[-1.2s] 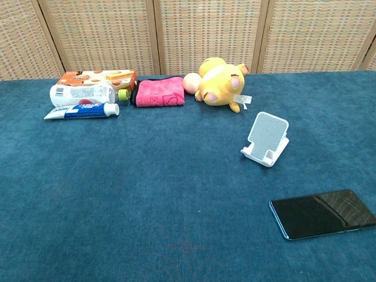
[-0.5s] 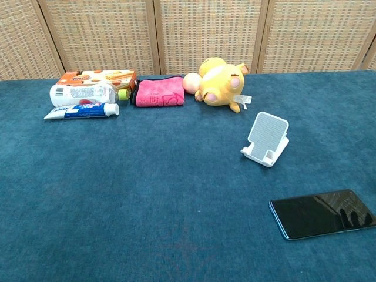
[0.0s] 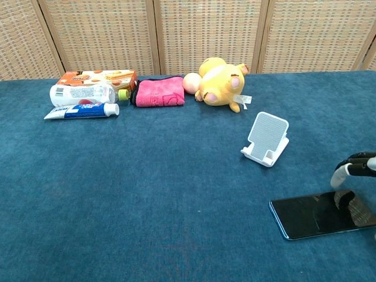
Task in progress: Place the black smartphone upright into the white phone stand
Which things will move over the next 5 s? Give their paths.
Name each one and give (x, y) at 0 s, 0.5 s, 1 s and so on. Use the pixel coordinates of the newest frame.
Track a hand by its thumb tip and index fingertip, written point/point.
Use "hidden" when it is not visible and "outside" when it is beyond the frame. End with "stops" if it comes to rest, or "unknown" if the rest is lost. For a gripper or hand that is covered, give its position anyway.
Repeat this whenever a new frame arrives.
black smartphone: (322, 214) (322, 214) (322, 214) (320, 214) (315, 200) (303, 150) (280, 107) (280, 114) (283, 117) (277, 126) (266, 121)
five-fingered robot hand: (375, 237)/(334, 185) (360, 236)/(321, 187) (349, 237)/(312, 190) (345, 239)/(308, 191) (341, 224)/(304, 177) (329, 168)/(290, 129) (306, 116)/(263, 90) (304, 115)/(262, 102) (303, 112)/(263, 108) (298, 120)/(257, 117) (291, 122)/(252, 117)

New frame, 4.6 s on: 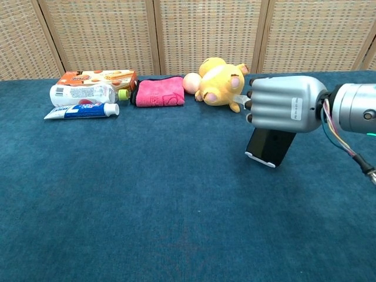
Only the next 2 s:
black smartphone: (276, 127) (263, 120) (278, 124) stops
five-fingered robot hand: (297, 122)/(257, 118) (290, 122)/(251, 117) (298, 123)/(257, 116) (318, 96)/(270, 84) outside

